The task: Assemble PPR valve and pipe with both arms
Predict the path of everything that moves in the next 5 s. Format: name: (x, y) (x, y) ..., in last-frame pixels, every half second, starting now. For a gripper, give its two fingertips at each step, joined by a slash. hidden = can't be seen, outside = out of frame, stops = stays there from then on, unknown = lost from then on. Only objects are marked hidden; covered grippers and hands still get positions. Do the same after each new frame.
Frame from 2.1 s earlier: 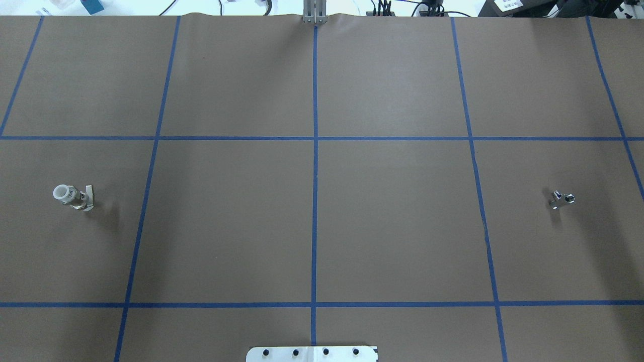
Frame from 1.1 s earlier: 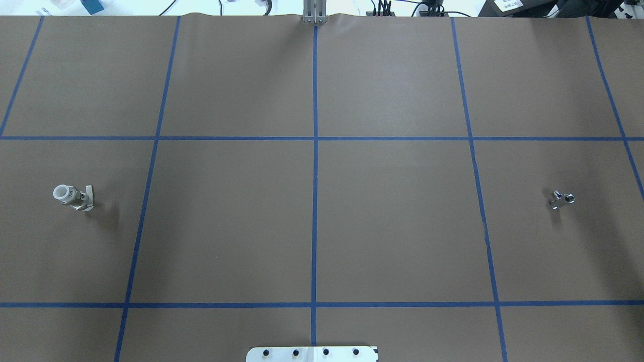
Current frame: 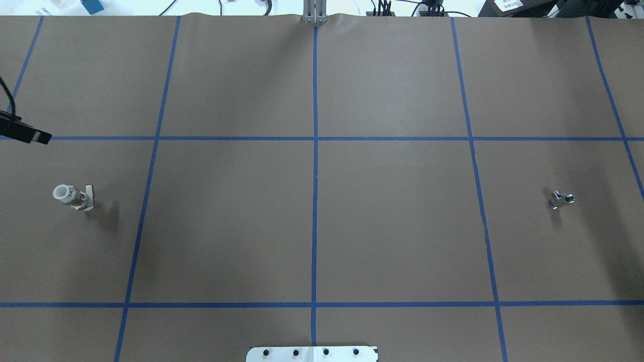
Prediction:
white PPR valve: (74, 197) (74, 197) (74, 197) (74, 197) (74, 197) (78, 196) (83, 195) (137, 179) (260, 190) (322, 192) (324, 186)
robot's left gripper: (20, 123)/(47, 139) (48, 159)/(81, 173) (49, 179)/(82, 194) (52, 186)/(82, 199) (58, 189)/(86, 202) (62, 192)/(86, 204) (73, 192)/(88, 200) (123, 174)/(141, 181) (249, 183)/(270, 187) (316, 187)/(336, 189) (315, 181)/(334, 185)

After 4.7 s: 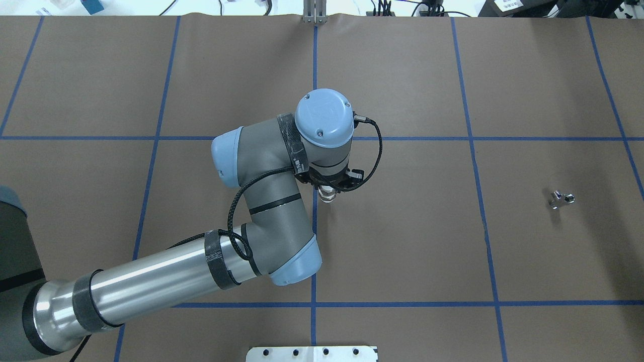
white PPR valve: (328, 191) (322, 183) stops
robot's left gripper: (319, 186)/(338, 189) (312, 177)/(330, 181) (310, 176)/(328, 180) (309, 176)/(327, 180) (308, 176)/(327, 180) (301, 168)/(336, 176) (260, 146)/(300, 157) (107, 99)/(144, 123) outside/(3, 113) outside outside
robot's right gripper: outside outside outside outside outside outside outside outside (604, 171)/(642, 166) (574, 198)/(610, 188) (565, 204)/(599, 193)

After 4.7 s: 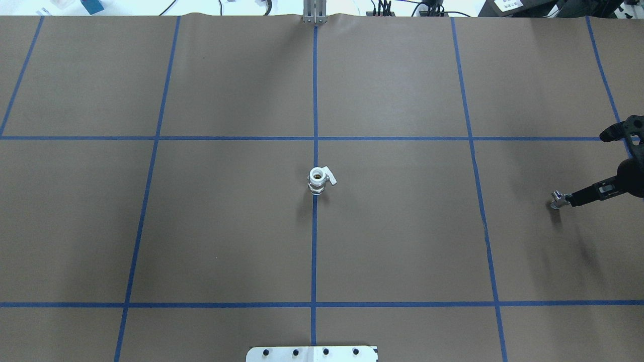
small chrome pipe fitting: (562, 200) (562, 200) (562, 200) (562, 200) (562, 200) (560, 198) (546, 180) (496, 145) (417, 144) (342, 146) (318, 162)
robot's right gripper: (570, 203)/(604, 192) (560, 204)/(594, 193) (550, 204)/(582, 193) (548, 208)/(576, 198) (550, 208)/(569, 202) (553, 206)/(563, 202) (542, 190)/(553, 187) (491, 150)/(503, 149) (402, 142)/(416, 144) (331, 147)/(344, 152) (311, 164)/(324, 168)

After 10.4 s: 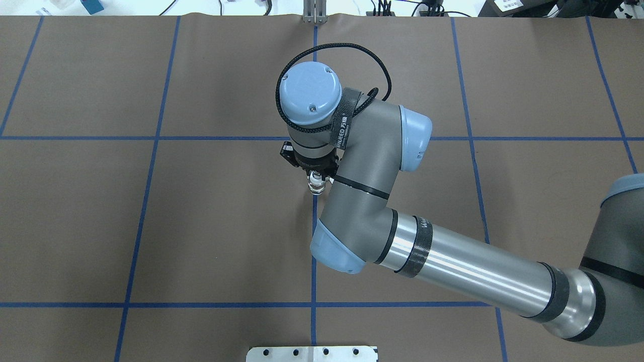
robot's right gripper: (310, 174)/(322, 178) (308, 171)/(325, 176) (306, 169)/(326, 175) (300, 155)/(340, 167) (358, 126)/(403, 138) (481, 88)/(527, 88) (609, 108)/outside outside outside outside outside

